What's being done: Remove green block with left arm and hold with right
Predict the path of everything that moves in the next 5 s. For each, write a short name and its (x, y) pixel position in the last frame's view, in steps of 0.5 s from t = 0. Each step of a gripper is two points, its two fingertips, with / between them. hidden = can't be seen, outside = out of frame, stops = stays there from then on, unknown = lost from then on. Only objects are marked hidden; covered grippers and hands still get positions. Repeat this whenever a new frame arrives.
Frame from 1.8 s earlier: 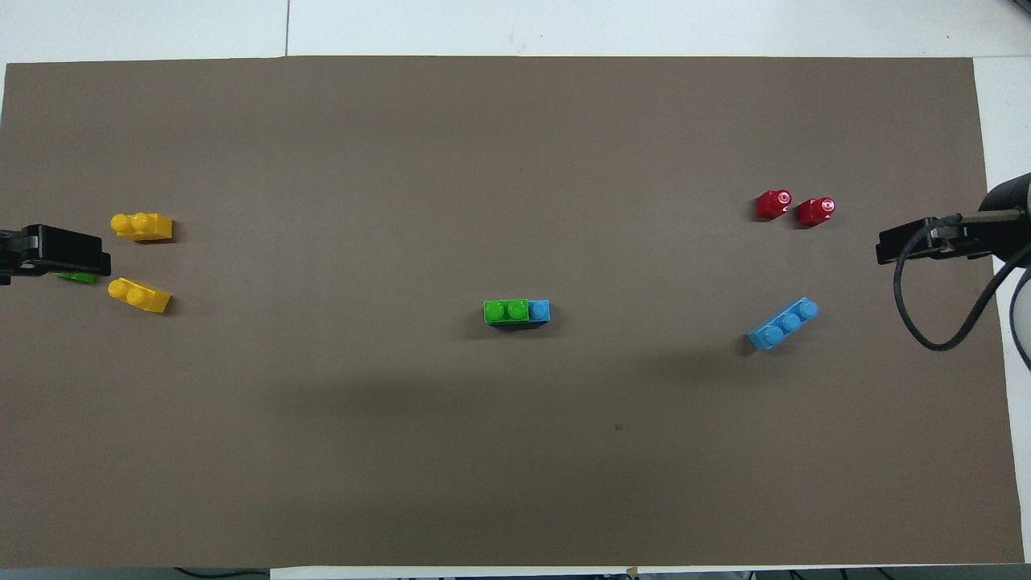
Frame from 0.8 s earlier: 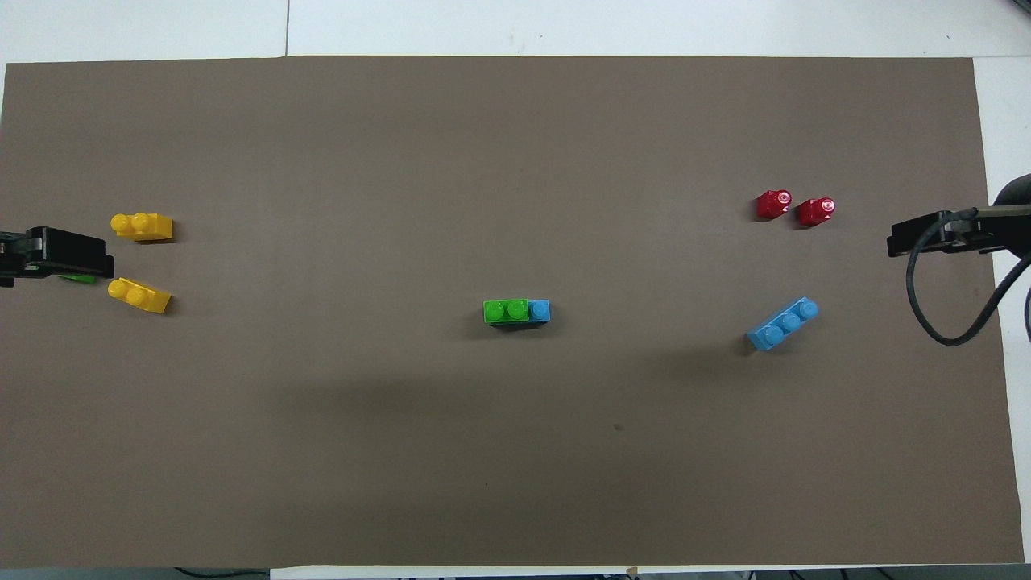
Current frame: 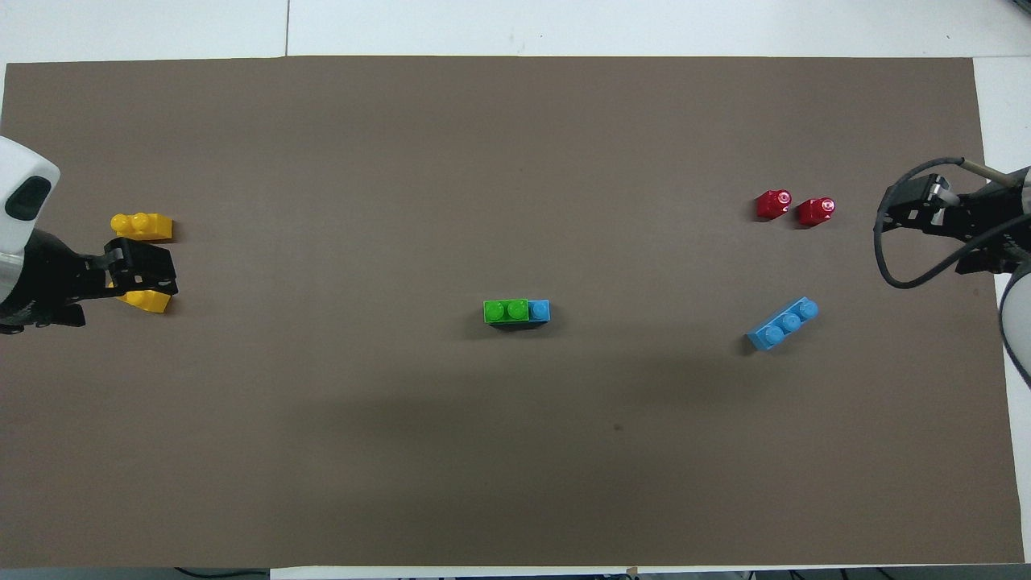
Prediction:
robot's left gripper: (166, 284)/(79, 314) (215, 285)/(142, 339) (272, 287)/(230, 362) (331, 299)/(314, 379) (390, 308)/(384, 385) (427, 298)/(430, 369) (449, 291)/(457, 358) (475, 290)/(486, 354) (481, 288)/(493, 350) (490, 280)/(503, 341) (491, 280)/(504, 339)
robot's right gripper: (961, 262)/(883, 224) (855, 300)/(815, 229) (784, 328)/(755, 255) (740, 355)/(716, 285) (682, 340)/(668, 270) (650, 341)/(635, 275) (623, 334)/(612, 270) (601, 327)/(595, 266) (571, 327)/(567, 267) (558, 326)/(554, 268) (542, 331)/(540, 274)

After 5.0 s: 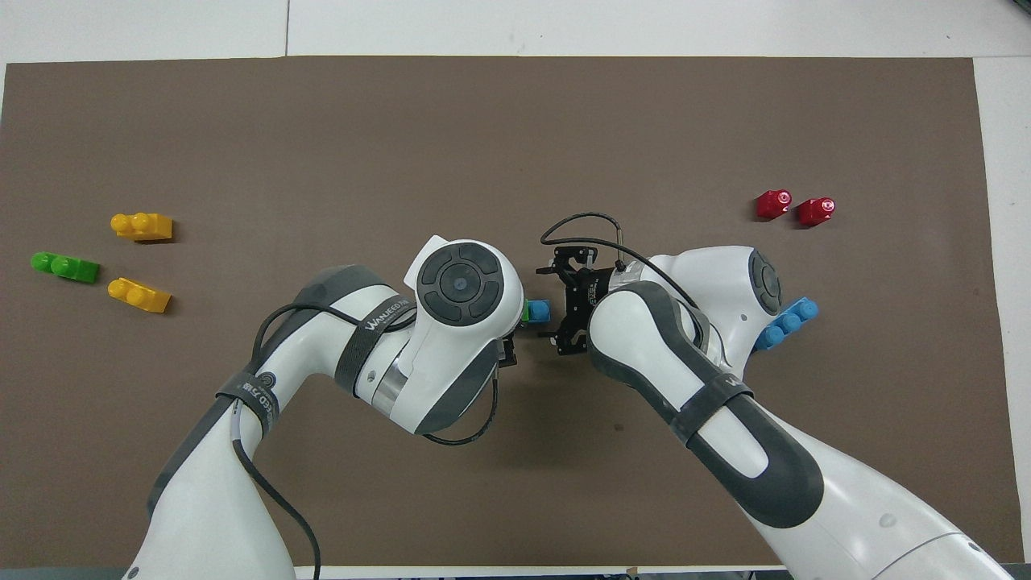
green block: (506, 311) (506, 311) (506, 311) (507, 310) (507, 309) (507, 309) (505, 301) (493, 300) (441, 301) (346, 287) (256, 275)
long blue block: (517, 311) (517, 311) (517, 311) (518, 310) (519, 309) (519, 309) (517, 305) (517, 306) (532, 290) (639, 273) (722, 266)
robot's left gripper: (491, 280)/(504, 339) (492, 280)/(505, 338) (492, 280)/(505, 338) (492, 282)/(504, 339) (492, 286)/(503, 338) (496, 299)/(501, 321) (495, 292)/(500, 314) (482, 287)/(487, 311) (423, 289)/(423, 314) (337, 269)/(330, 294) (254, 254)/(244, 277)
robot's right gripper: (542, 331)/(540, 274) (535, 337)/(533, 281) (532, 333)/(530, 286) (528, 320)/(527, 299) (528, 320)/(527, 299) (528, 320)/(527, 300) (528, 314)/(526, 294) (527, 317)/(526, 296) (545, 296)/(543, 275) (669, 270)/(663, 248) (739, 272)/(733, 252)

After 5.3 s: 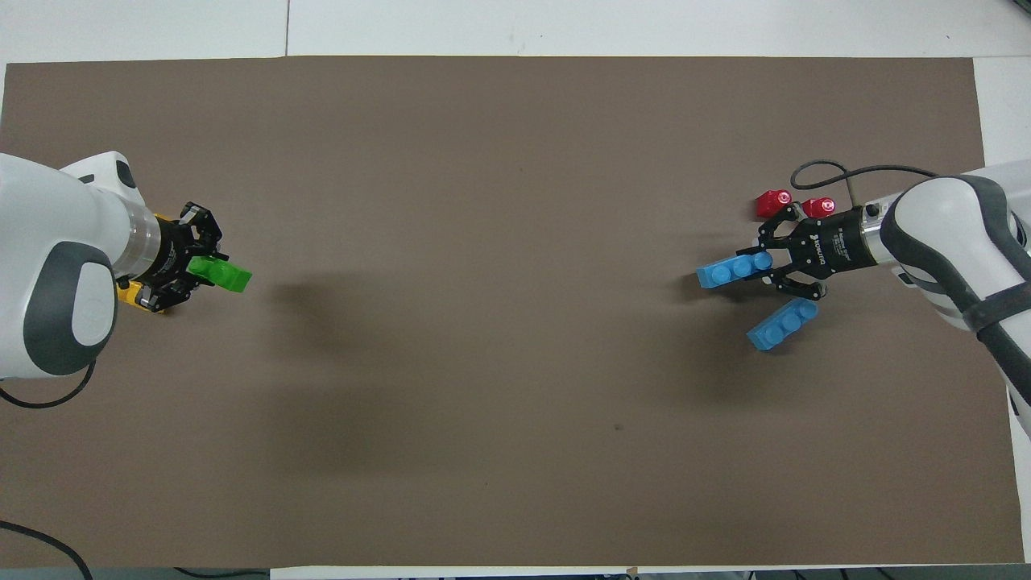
robot's left gripper: (220, 255)/(209, 277) (213, 258)/(201, 277) (216, 252)/(205, 271) (221, 252)/(210, 270) (218, 252)/(205, 271) (222, 238)/(190, 284) (208, 216)/(175, 265) (162, 183)/(125, 238) (114, 186)/(50, 235) (90, 224)/(5, 257) (112, 234)/(22, 249)
robot's right gripper: (745, 274)/(739, 254) (743, 274)/(736, 255) (744, 274)/(737, 255) (750, 282)/(738, 243) (756, 267)/(741, 213) (783, 248)/(744, 192) (854, 226)/(786, 199) (884, 225)/(806, 227) (933, 247)/(850, 253) (954, 248)/(867, 255) (957, 241)/(869, 248)

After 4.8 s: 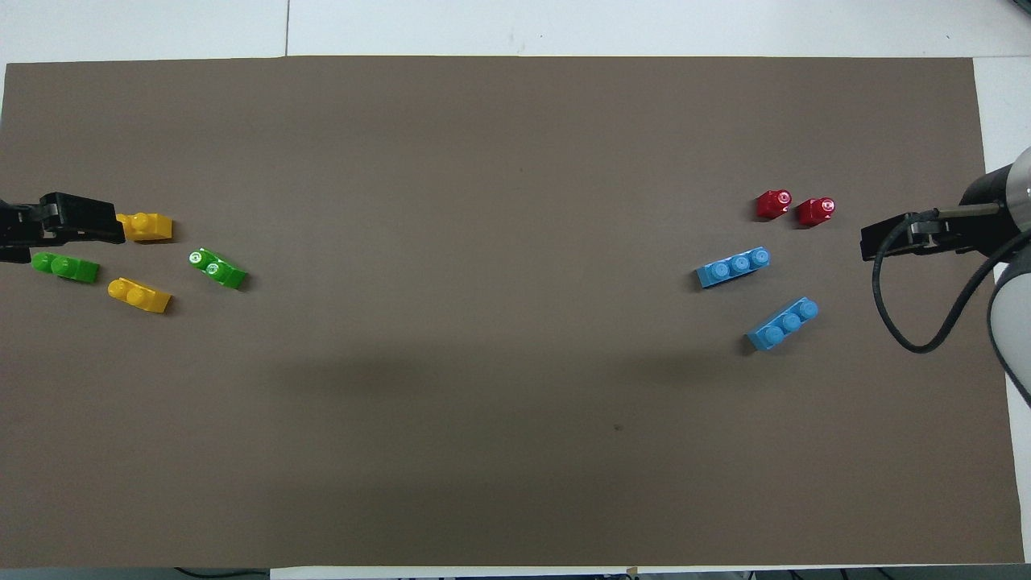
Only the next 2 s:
robot's left gripper: (113, 231)/(24, 251) (106, 231)/(15, 245) (102, 273)/(9, 286) (103, 279)/(9, 292) (105, 261)/(14, 276)

